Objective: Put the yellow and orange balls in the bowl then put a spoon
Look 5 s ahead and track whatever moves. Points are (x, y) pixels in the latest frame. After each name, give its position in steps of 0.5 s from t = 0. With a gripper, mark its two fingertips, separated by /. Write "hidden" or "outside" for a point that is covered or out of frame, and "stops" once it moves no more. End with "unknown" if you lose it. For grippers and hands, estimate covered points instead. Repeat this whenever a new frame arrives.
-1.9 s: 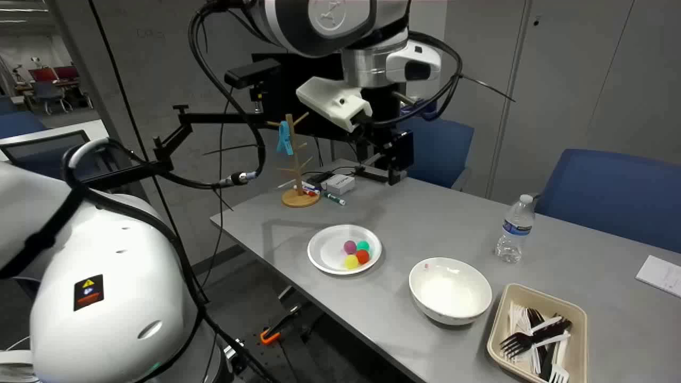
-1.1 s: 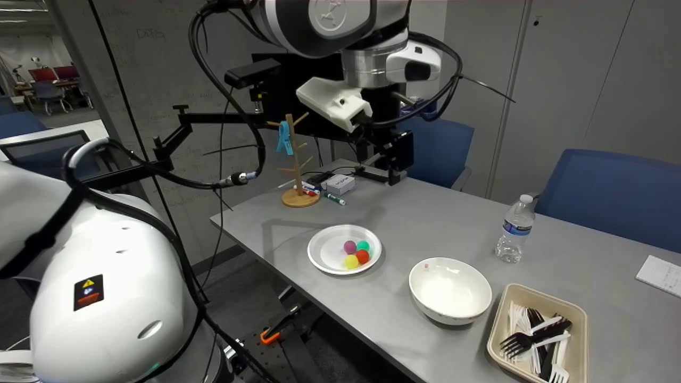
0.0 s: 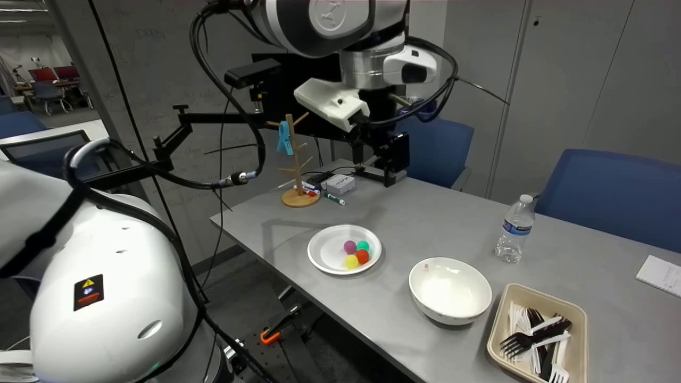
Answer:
gripper: (390, 184)/(361, 164) (384, 202)/(357, 181) (379, 221)/(351, 199) (375, 236)/(347, 217) (370, 240)/(344, 222) (369, 247)/(342, 228) (355, 265)/(326, 250) (359, 258)/(329, 249) (364, 261)/(336, 256) (364, 263)/(338, 259) (357, 264)/(345, 262)

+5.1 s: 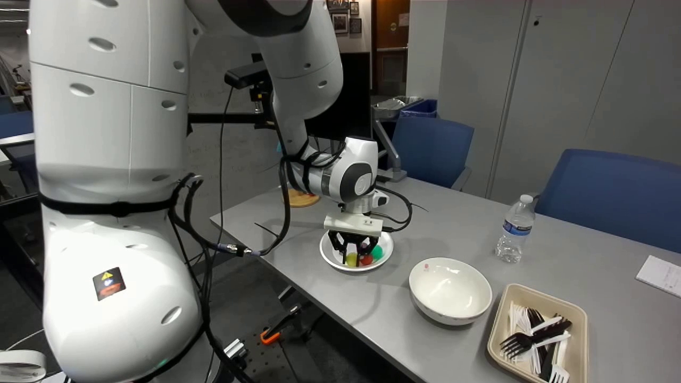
yellow ball: (352, 260) (353, 257) (358, 238) (386, 227) (416, 239) (437, 265) (442, 272) (446, 280) (446, 290) (444, 299) (440, 300)
gripper: (357, 264)/(345, 262) (357, 262)/(347, 260) (363, 243)/(352, 241) (394, 230)/(382, 229) (428, 244)/(413, 243) (450, 274)/(434, 271) (450, 278)/(434, 274) (452, 287)/(437, 283) (452, 306)/(438, 302) (451, 309)/(438, 304) (451, 302)/(422, 293)

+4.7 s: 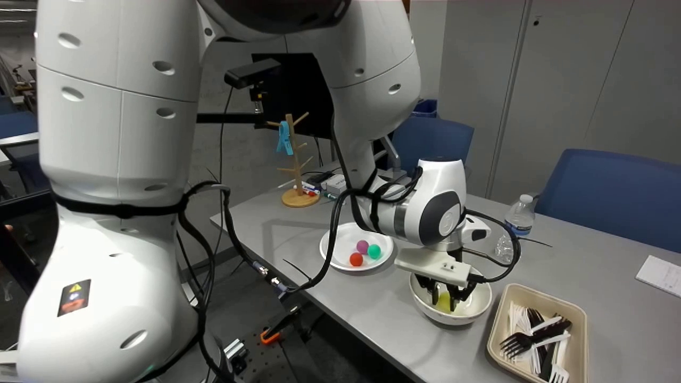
white bowl: (450, 293) (439, 289) (432, 286) stops
gripper: (452, 308)/(436, 302) (450, 295)/(416, 286) (445, 277)/(409, 272) (422, 251)/(388, 248) (396, 241)/(364, 236) (381, 254)/(350, 248) (364, 258)/(336, 253) (362, 265)/(335, 259) (365, 263)/(339, 258) (364, 263)/(352, 261) (365, 262)/(353, 259)

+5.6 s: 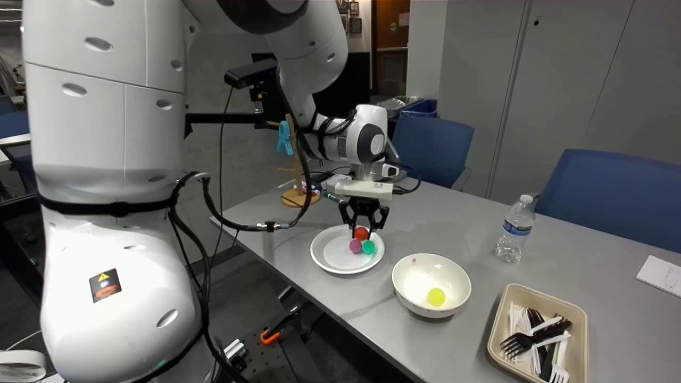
yellow ball: (436, 297) (436, 297) (436, 297) (436, 297) (436, 297) (436, 295) (432, 292) (426, 292) stops
orange ball: (361, 234) (384, 219) (413, 235) (424, 250) (425, 266) (430, 286) (441, 299) stops
gripper: (369, 240)/(355, 238) (392, 224)/(377, 223) (430, 234)/(412, 233) (436, 259)/(418, 257) (433, 267)/(416, 264) (443, 299)/(423, 293) (458, 316)/(420, 302) (456, 296)/(419, 284) (449, 266)/(413, 257) (445, 240)/(408, 232) (443, 234)/(406, 227)

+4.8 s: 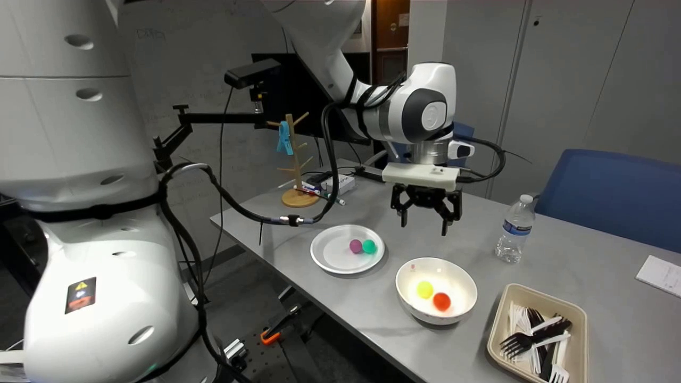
gripper: (443, 234)/(406, 226) (444, 235)/(407, 228) (472, 254)/(433, 240) (520, 283)/(477, 260) (530, 285)/(487, 263) (538, 294)/(494, 270) (559, 323)/(513, 293) (570, 334)/(525, 305) (564, 340)/(525, 315) (555, 332)/(538, 321) (550, 328)/(546, 326)

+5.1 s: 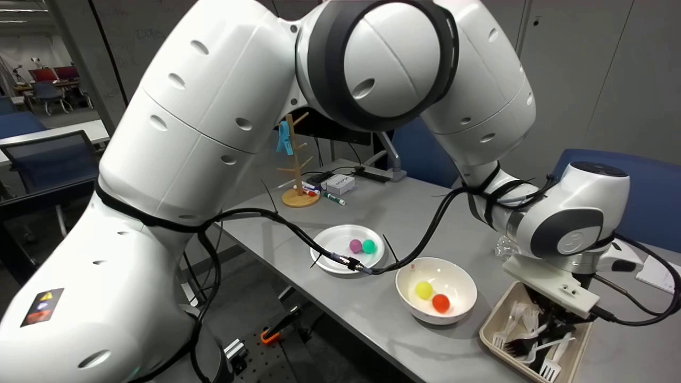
white plastic spoon: (534, 332) (539, 320) (532, 292) (503, 266) (465, 255) (446, 262) (442, 271) (446, 276) stops
gripper: (550, 328)/(546, 325) (555, 316)/(551, 313) (557, 281)/(553, 279) (521, 250)/(518, 248) (480, 237)/(477, 235) (462, 244)/(459, 242) (458, 253)/(455, 252) (463, 257)/(460, 255) (468, 260)/(452, 251) (476, 263)/(443, 245) (470, 255)/(435, 239)

